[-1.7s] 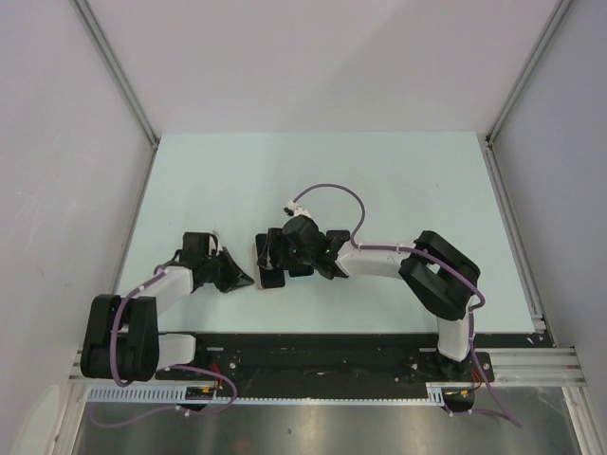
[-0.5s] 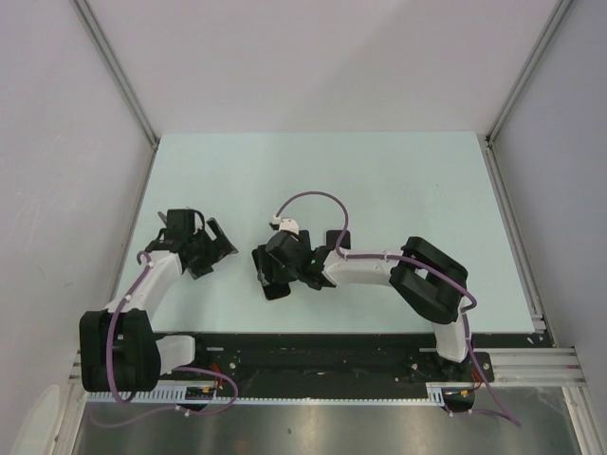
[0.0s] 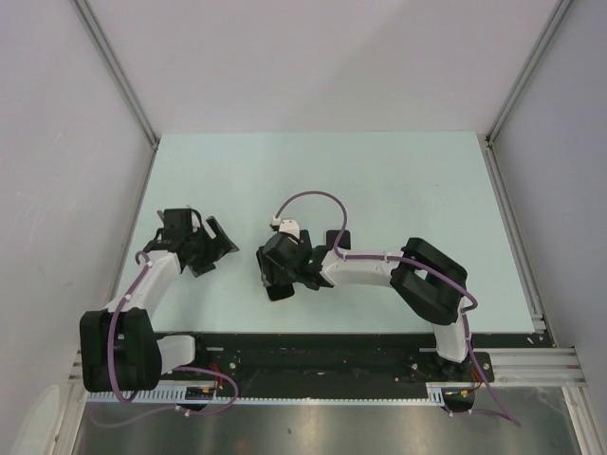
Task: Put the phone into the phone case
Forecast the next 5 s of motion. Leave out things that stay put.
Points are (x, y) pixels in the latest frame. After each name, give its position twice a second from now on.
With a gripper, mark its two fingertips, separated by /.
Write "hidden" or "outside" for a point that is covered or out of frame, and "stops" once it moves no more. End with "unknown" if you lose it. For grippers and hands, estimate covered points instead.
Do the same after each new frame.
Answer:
black phone: (275, 276) (273, 285) (272, 291) (272, 291) (271, 291) (272, 291) (271, 291) stops
beige phone case: (275, 277) (273, 286) (272, 292) (272, 292) (271, 292) (272, 292) (271, 292) stops
robot's left gripper: (215, 265)/(236, 249) (213, 265)/(234, 249) (221, 265)/(240, 251) (238, 267)/(251, 258) (245, 272)/(256, 265) (255, 274)/(261, 271) (245, 258)/(254, 253) (239, 276)/(239, 276) (244, 280)/(244, 280) (251, 281)/(251, 281) (250, 271)/(250, 271)
robot's right gripper: (266, 277)/(288, 272) (262, 287)/(285, 281) (260, 294)/(284, 288) (261, 292)/(286, 286) (266, 284)/(289, 280) (268, 291)/(290, 286) (272, 291)/(288, 287) stops

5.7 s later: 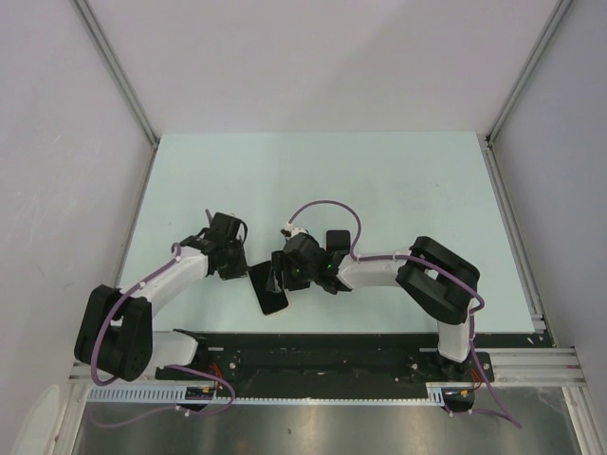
black phone: (268, 287) (269, 287) (269, 288) (268, 288) (270, 291) (277, 296) (284, 293) (290, 280) (296, 266) (294, 270) (294, 256)
beige phone case: (268, 288) (269, 288) (269, 289) (268, 289) (270, 292) (277, 297) (284, 294) (290, 280) (296, 266) (294, 270) (294, 257)
robot's left gripper: (245, 274)/(245, 274) (253, 274)/(253, 274) (250, 277)/(259, 274) (254, 286)/(260, 284) (259, 285)/(264, 283) (268, 293)/(271, 291) (260, 277)/(268, 274) (267, 244)/(276, 241) (277, 243)/(278, 243) (277, 247)/(278, 247) (275, 260)/(278, 260)
robot's right gripper: (268, 288)/(283, 286) (268, 288)/(283, 286) (268, 289)/(282, 287) (266, 290)/(281, 288) (270, 290)/(281, 293) (275, 296)/(284, 300) (285, 289)/(287, 290) (295, 261)/(295, 262) (294, 266)/(294, 267) (292, 268)/(292, 270) (293, 253)/(293, 255)

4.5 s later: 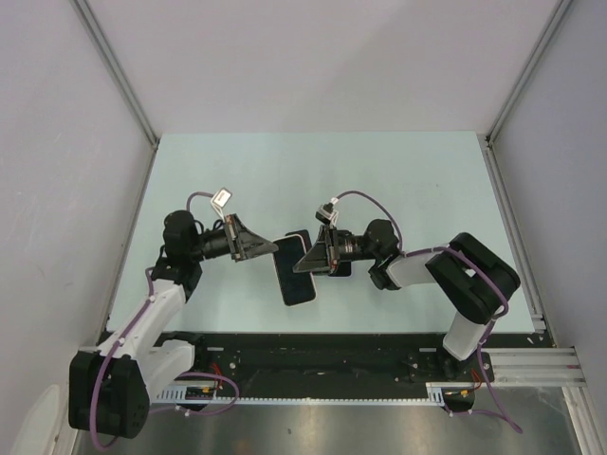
black phone: (294, 270) (294, 256) (293, 252) (294, 250) (295, 250) (296, 250) (297, 250) (353, 225) (371, 247) (377, 254) (378, 255)
beige phone case: (294, 270) (294, 257) (293, 253) (294, 251) (295, 251) (296, 251) (297, 251) (353, 226) (371, 248) (377, 255) (378, 256)
robot's left gripper: (277, 247)/(278, 247) (275, 261)/(278, 260) (282, 268)/(285, 267) (286, 268)/(286, 268) (284, 272)/(288, 269) (287, 274)/(287, 274) (284, 274)/(289, 272) (265, 254)/(285, 255) (257, 255)/(280, 256) stops
robot's right gripper: (292, 268)/(292, 270) (293, 253)/(293, 254) (293, 249)/(292, 251) (293, 248)/(293, 250) (294, 248)/(294, 249) (293, 249)/(294, 252) (296, 249)/(296, 250) (351, 223)/(352, 224) (377, 253)/(379, 255) (376, 252)/(382, 256) (388, 240)/(397, 244)

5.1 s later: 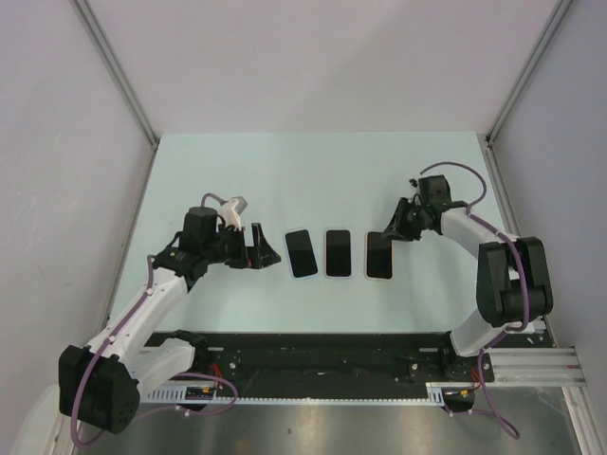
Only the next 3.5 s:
robot's left gripper: (256, 257)/(279, 258) (256, 256)/(279, 258) (255, 256)/(279, 257) (255, 256)/(279, 257) (253, 255)/(277, 257) (252, 254)/(276, 256) (257, 246)/(279, 252) (252, 240)/(274, 252)
robot's right gripper: (383, 235)/(386, 237) (353, 230)/(353, 230) (348, 230)/(348, 230) (343, 231)/(343, 231) (324, 236)/(324, 236) (339, 242)/(339, 242) (329, 237)/(358, 234) (356, 251)/(383, 250)

